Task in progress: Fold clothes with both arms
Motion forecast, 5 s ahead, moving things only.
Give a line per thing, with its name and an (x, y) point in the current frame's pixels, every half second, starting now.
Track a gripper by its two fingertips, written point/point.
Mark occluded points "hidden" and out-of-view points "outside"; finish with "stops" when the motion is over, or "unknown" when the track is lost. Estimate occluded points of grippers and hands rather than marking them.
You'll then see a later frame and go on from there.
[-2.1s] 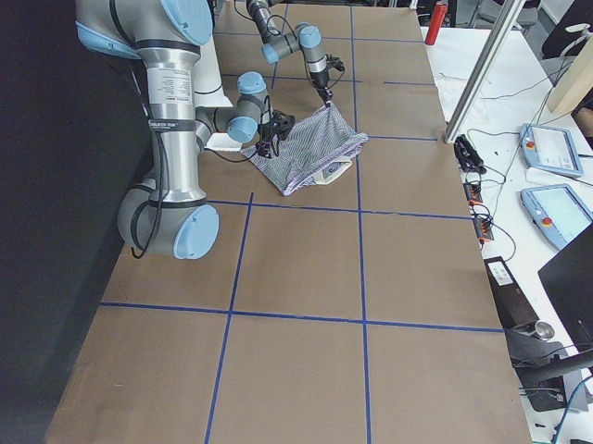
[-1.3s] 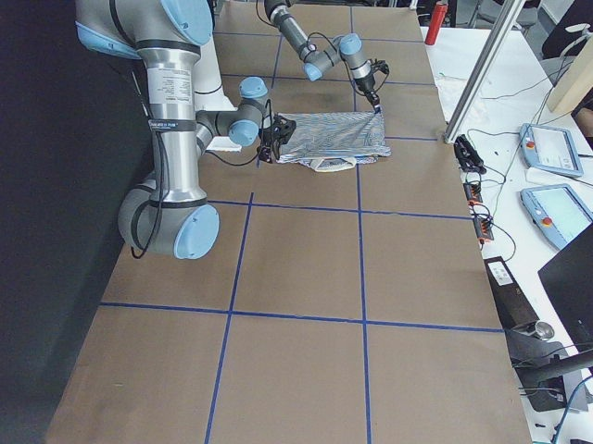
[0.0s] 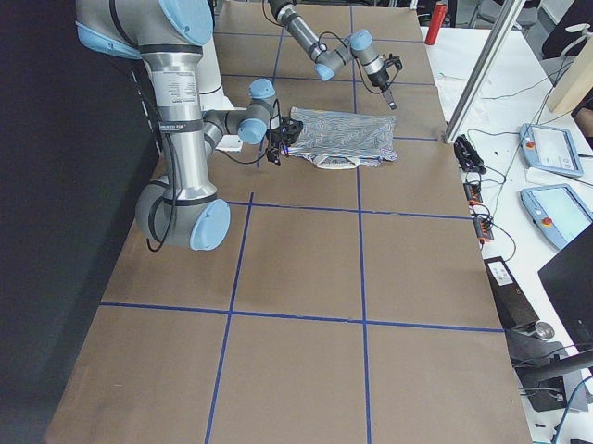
robot's left gripper: (391, 101)/(394, 110) (377, 93)/(377, 101) (372, 89)/(371, 97) stops
robot's right gripper: (288, 147)/(279, 164) (293, 146)/(285, 160) (292, 146)/(287, 159) (291, 150)/(287, 163) (292, 153)/(288, 166) (292, 157)/(289, 169) (297, 143)/(295, 157) (302, 140)/(302, 153) (303, 144)/(303, 153) (302, 149)/(302, 154) (301, 150)/(301, 153)

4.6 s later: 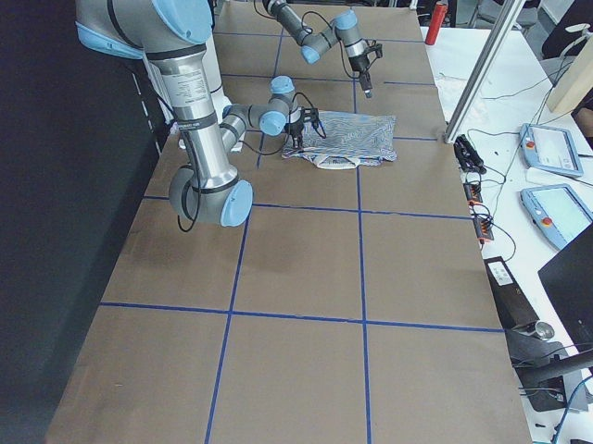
robot's right gripper: (302, 150)/(302, 153) (301, 150)/(301, 153) (300, 149)/(300, 153) (299, 151)/(299, 153) (300, 153)/(300, 153) (298, 158)/(298, 158) (297, 163)/(297, 163) (309, 155)/(308, 166) (327, 150)/(327, 163) stops

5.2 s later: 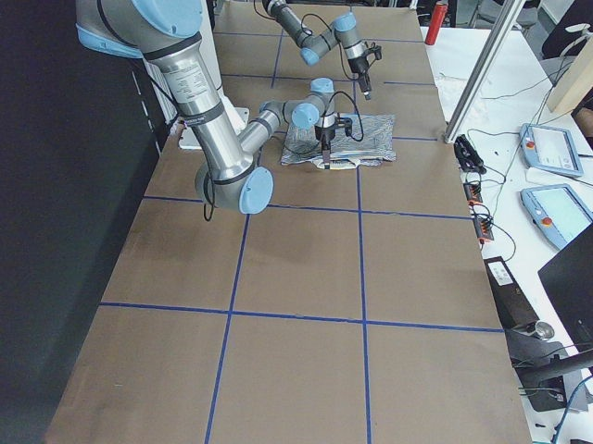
robot's left gripper: (370, 93)/(369, 100) (370, 93)/(369, 100) (371, 93)/(369, 100) (372, 91)/(370, 97) (371, 87)/(369, 94) (370, 86)/(368, 93) (370, 85)/(368, 91) (369, 85)/(368, 91) (368, 85)/(367, 91) (362, 89)/(362, 94) (331, 94)/(336, 97)
robot's right gripper: (327, 156)/(327, 169) (333, 170)/(335, 183) (345, 162)/(347, 176) (361, 159)/(364, 172) (365, 149)/(368, 162) (361, 151)/(364, 164) (360, 155)/(363, 167) (367, 163)/(372, 175) (376, 167)/(382, 179) (371, 151)/(375, 166) (341, 139)/(340, 156)

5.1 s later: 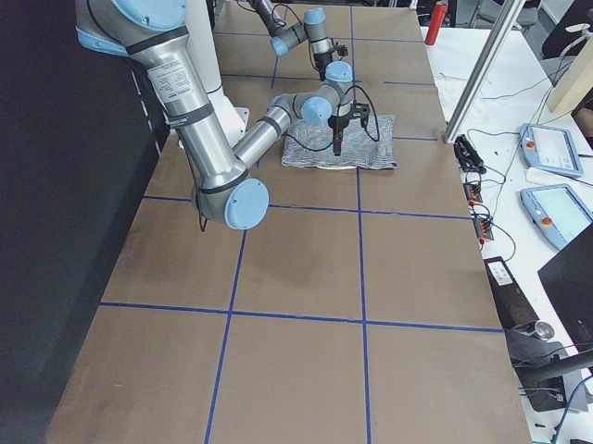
robot's left gripper: (327, 94)/(332, 98) (297, 102)/(304, 110) (293, 104)/(300, 114) (293, 105)/(300, 115) (292, 106)/(299, 116) (293, 107)/(298, 116) (292, 112)/(295, 116) (294, 114)/(294, 114) stops
robot's right gripper: (338, 137)/(336, 155) (325, 132)/(321, 149) (324, 132)/(320, 149) (324, 132)/(320, 149) (324, 132)/(320, 150) (323, 132)/(320, 150) (323, 132)/(320, 150) (323, 134)/(319, 152) (315, 131)/(307, 148) (303, 132)/(288, 145) (302, 142)/(285, 151)

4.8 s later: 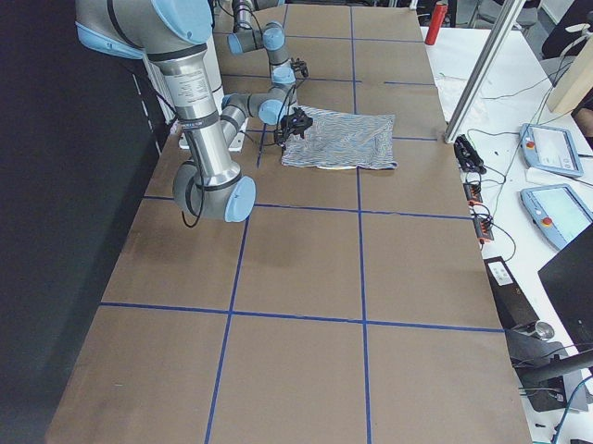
striped shirt: (339, 140) (339, 140) (339, 140) (339, 140) (339, 140) (339, 140) (339, 140) (338, 140) (338, 140) (336, 140) (320, 137)
robot's left gripper: (294, 110)/(294, 110) (294, 110)/(294, 110) (293, 110)/(293, 110) (293, 110)/(293, 110) (293, 110)/(293, 111) (293, 110)/(293, 111) (293, 110)/(293, 110) (293, 110)/(293, 110) (293, 110)/(293, 110) (292, 108)/(293, 109) (275, 98)/(275, 98)
robot's right gripper: (302, 139)/(285, 149) (301, 144)/(284, 152) (298, 146)/(280, 153) (299, 144)/(281, 151) (299, 145)/(282, 153) (299, 146)/(282, 154) (298, 147)/(283, 154) (295, 149)/(287, 153) (292, 149)/(291, 149) (291, 143)/(290, 144) (272, 135)/(271, 136)

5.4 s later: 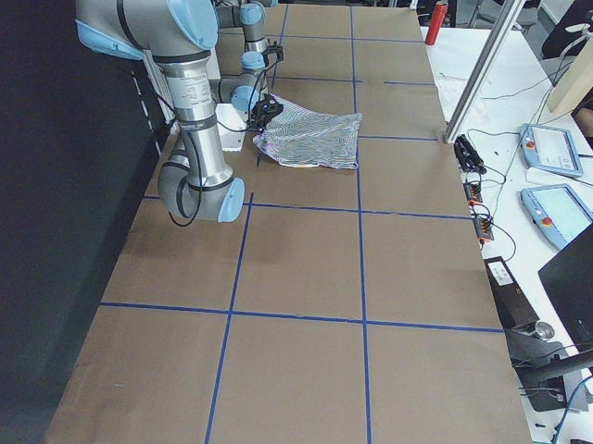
striped shirt: (309, 136) (316, 138) (324, 141) (329, 142) stops
robot's left gripper: (267, 97)/(267, 98) (286, 98)/(287, 98) (351, 99)/(353, 101) (375, 85)/(380, 93) (367, 82)/(371, 88) (366, 80)/(369, 87) (367, 80)/(370, 87) (367, 80)/(370, 87) (367, 80)/(370, 87) (370, 74)/(373, 80) (384, 32)/(382, 40)
robot's right gripper: (265, 133)/(264, 133) (285, 131)/(284, 132) (337, 137)/(335, 138) (376, 143)/(364, 156) (381, 143)/(369, 157) (349, 137)/(340, 149) (332, 147)/(327, 157) (334, 154)/(333, 163) (349, 169)/(350, 177) (366, 182)/(370, 194) (364, 207)/(371, 228)

